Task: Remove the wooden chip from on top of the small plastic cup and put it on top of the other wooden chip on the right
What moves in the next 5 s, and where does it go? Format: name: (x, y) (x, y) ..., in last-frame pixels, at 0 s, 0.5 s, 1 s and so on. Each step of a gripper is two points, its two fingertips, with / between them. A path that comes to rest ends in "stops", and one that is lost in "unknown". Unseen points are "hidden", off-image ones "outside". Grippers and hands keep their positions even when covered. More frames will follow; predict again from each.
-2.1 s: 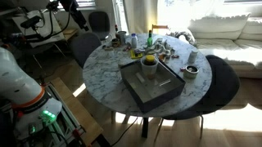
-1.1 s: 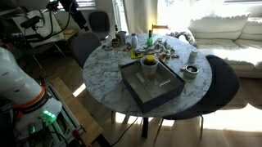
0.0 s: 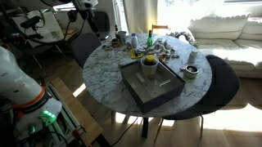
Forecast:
flat wooden chip: (108, 49) (108, 49) (108, 49) (108, 49) (108, 49) (108, 49) (108, 49) (108, 49) (107, 48) (105, 45) (106, 45)
gripper: (99, 37)/(96, 32) (101, 43)/(100, 38) (101, 44)/(99, 39) (103, 45)/(102, 40) (106, 48)/(105, 42) (107, 49)/(106, 44) (109, 50)/(109, 45) (110, 50)/(109, 47) (109, 49)/(108, 48) (104, 45)/(105, 44) (107, 46)/(107, 45)

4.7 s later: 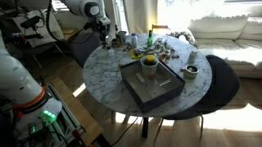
flat wooden chip: (104, 44) (107, 46) (110, 48) (113, 50) (116, 54) (119, 57) (121, 60) (121, 62) stops
gripper: (105, 44)/(105, 43) (109, 48)/(109, 47) (113, 51)/(114, 50) (113, 51)/(114, 50) (117, 57)/(118, 56) (120, 60)/(120, 59) (122, 62)/(123, 61) (122, 64)/(123, 62) stops

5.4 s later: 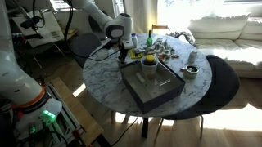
gripper: (122, 64)/(123, 62) (123, 64)/(123, 62) (123, 64)/(124, 63) (123, 64)/(124, 63) (123, 64)/(124, 63) (123, 64)/(124, 63) (123, 64)/(124, 63) (123, 65)/(124, 63) (121, 65)/(125, 60) (120, 59)/(122, 53) (113, 53)/(111, 47)

